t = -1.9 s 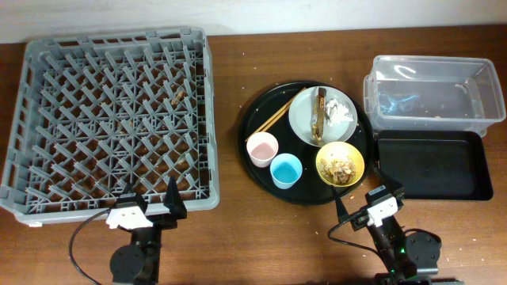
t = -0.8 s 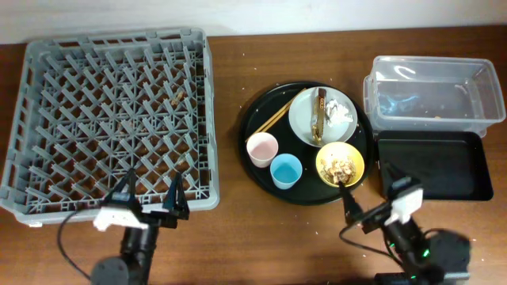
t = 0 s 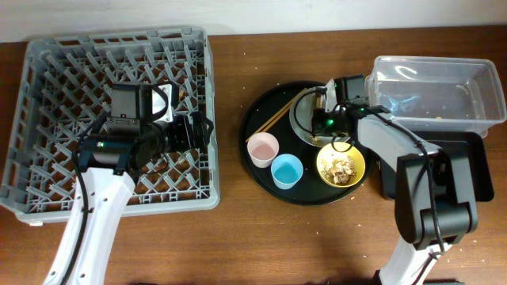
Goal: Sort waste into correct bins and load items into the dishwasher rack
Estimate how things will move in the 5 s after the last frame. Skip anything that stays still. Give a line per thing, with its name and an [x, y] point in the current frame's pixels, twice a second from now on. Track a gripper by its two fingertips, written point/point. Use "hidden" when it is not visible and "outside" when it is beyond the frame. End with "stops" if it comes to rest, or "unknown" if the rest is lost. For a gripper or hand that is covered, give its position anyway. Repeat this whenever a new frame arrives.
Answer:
brown and gold wrapper: [318, 116] [397, 99] [401, 98] [403, 97] hidden [403, 97] hidden [403, 97] hidden hidden hidden
crumpled white napkin: hidden [342, 105] [360, 66] [389, 82] hidden [389, 82] hidden [389, 82] hidden hidden hidden
blue cup: [286, 171] [286, 171] [286, 171] [286, 171] [271, 131] [235, 120] [133, 151] [106, 164] hidden hidden hidden
pink cup: [262, 150] [262, 150] [262, 150] [262, 150] [262, 150] [262, 150] [262, 150] [262, 150] [260, 133] [259, 123] [190, 147]
robot's left gripper: [175, 131]/[211, 124] [175, 133]/[211, 126] [175, 133]/[211, 126] [175, 133]/[211, 126] [195, 123]/[219, 117] [231, 127]/[231, 132] [121, 166]/[139, 149] [94, 173]/[117, 146] [190, 112]/[214, 115] [249, 122]/[252, 134] [108, 161]/[131, 147]
robot's right gripper: [313, 122]/[317, 123] [360, 81]/[378, 90] [346, 92]/[346, 92] [321, 143]/[342, 145] [310, 148]/[311, 147] [243, 112]/[243, 112] [300, 114]/[315, 114] [276, 131]/[297, 124] [297, 106]/[297, 106] [265, 114]/[265, 114] [298, 120]/[316, 115]

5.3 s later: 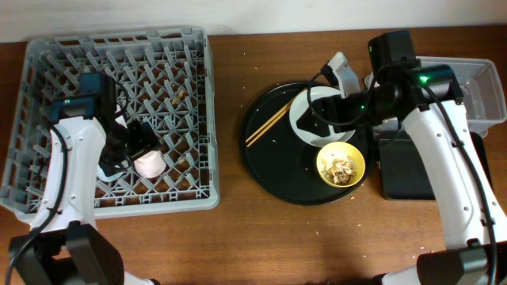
yellow bowl: [340, 164] [339, 163] [379, 151] [423, 142] [419, 151] [330, 158] [299, 172] [300, 172] [303, 172] stops
wooden chopstick: [276, 114] [277, 113] [277, 112] [277, 112] [277, 112] [277, 112] [277, 112] [277, 112] [278, 115] [278, 115] [261, 106]
food scraps: [339, 169] [339, 169] [377, 166] [421, 165] [425, 174] stops
robot's left gripper: [126, 166]/[156, 147] [173, 111]/[202, 111] [170, 111]/[203, 111] [170, 114]/[203, 113] [170, 114]/[203, 113] [169, 114]/[203, 114] [232, 101]/[258, 111] [261, 107]/[268, 113] [258, 111]/[268, 118] [261, 112]/[271, 118] [265, 118]/[265, 119]
robot's right gripper: [298, 124]/[319, 119] [316, 171]/[317, 171] [405, 132]/[405, 132] [435, 135]/[435, 135] [426, 141]/[426, 142] [304, 164]/[305, 164] [336, 146]/[360, 148] [335, 149]/[358, 152] stops

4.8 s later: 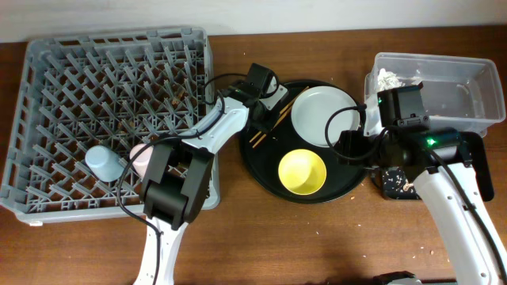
yellow bowl: [303, 172] [310, 172] [310, 172] [310, 172] [310, 172] [294, 159] [254, 127] [128, 103] [110, 110] [116, 117] [121, 121]
grey plate: [326, 117] [321, 113] [321, 113] [324, 117] [330, 122] [330, 123] [331, 125] [331, 125] [331, 125] [269, 114] [192, 100]
wooden chopstick: [278, 115] [236, 93] [208, 107] [207, 111] hidden [205, 113] stops
wooden chopstick: [280, 119] [278, 122] [278, 122] [267, 111] [233, 103] [206, 114] stops
robot's left gripper: [261, 114]/[272, 120] [239, 108]/[239, 108] [195, 114]/[215, 112] [271, 130]/[276, 132] [203, 101]/[203, 101] [250, 114]/[265, 117] [280, 167]/[280, 167] [83, 98]/[83, 98] [95, 110]/[95, 110] [269, 94]/[292, 97] [253, 114]/[253, 114]
robot's right gripper: [335, 150]/[358, 153] [335, 150]/[358, 153] [334, 148]/[358, 151] [334, 148]/[358, 151] [334, 148]/[358, 151] [343, 147]/[369, 153] [375, 144]/[403, 165] stops

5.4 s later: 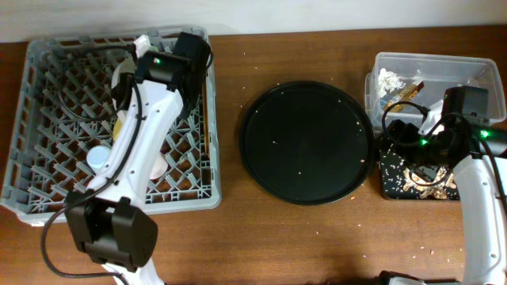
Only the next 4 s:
grey plate: [131, 89] hidden hidden hidden hidden [148, 113] stops
robot's left gripper: [117, 97]/[117, 97] [139, 104]/[187, 97] [138, 129]/[189, 123] [138, 129]/[190, 123] [138, 129]/[190, 123] [98, 174]/[146, 163] [124, 185]/[165, 177] [124, 185]/[165, 177] unknown
robot's right gripper: [375, 142]/[404, 162] [365, 139]/[394, 141] [345, 152]/[383, 135] [326, 198]/[362, 171] [325, 193]/[361, 168] stops

